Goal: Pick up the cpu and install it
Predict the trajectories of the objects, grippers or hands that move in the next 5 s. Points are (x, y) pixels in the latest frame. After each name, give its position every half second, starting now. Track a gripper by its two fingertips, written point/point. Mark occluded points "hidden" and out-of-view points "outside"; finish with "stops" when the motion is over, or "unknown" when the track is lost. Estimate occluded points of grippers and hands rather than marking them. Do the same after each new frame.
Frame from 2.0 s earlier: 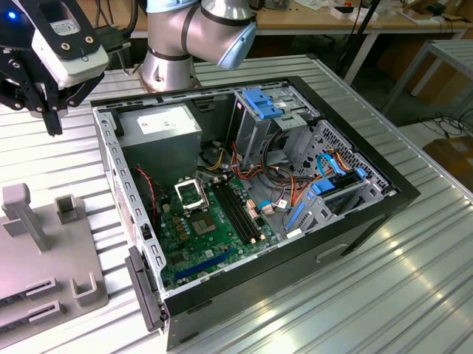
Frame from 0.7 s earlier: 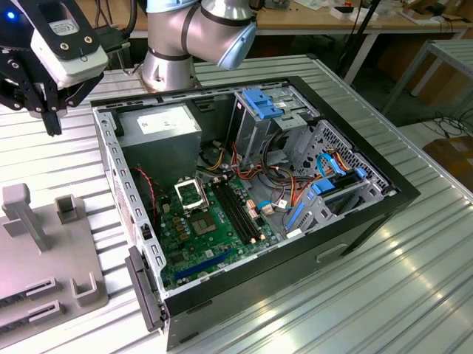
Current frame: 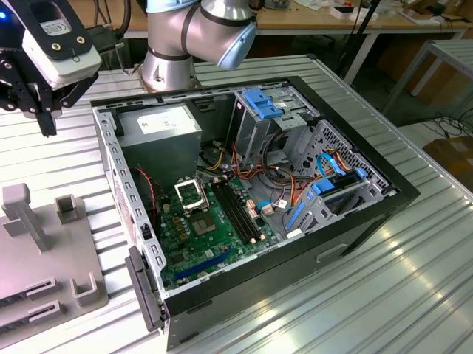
gripper: (50, 130)/(49, 130) (47, 131)/(47, 131) (46, 131)/(45, 131) (44, 131)/(43, 131) (42, 132)/(42, 132) (42, 132)/(41, 132) (41, 132)/(40, 132) (39, 132)/(38, 132) stops

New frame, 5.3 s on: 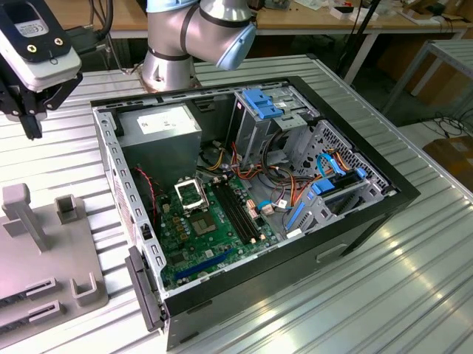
gripper: (35, 133)/(35, 133) (34, 133)/(33, 133) (34, 133)/(33, 133) (32, 133)/(31, 133) (24, 135)/(24, 135) (15, 136)/(14, 136) (9, 137)/(8, 137) (6, 138)/(5, 138) (2, 138)/(2, 138) stops

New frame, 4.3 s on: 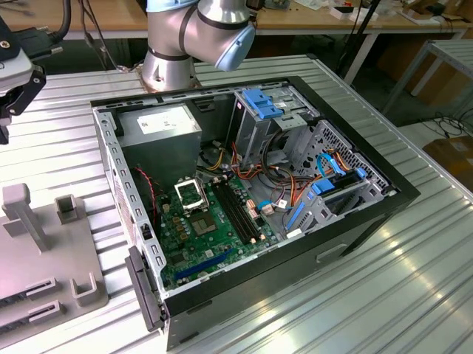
gripper: (1, 139)/(1, 139) outside outside outside outside outside outside outside outside outside outside

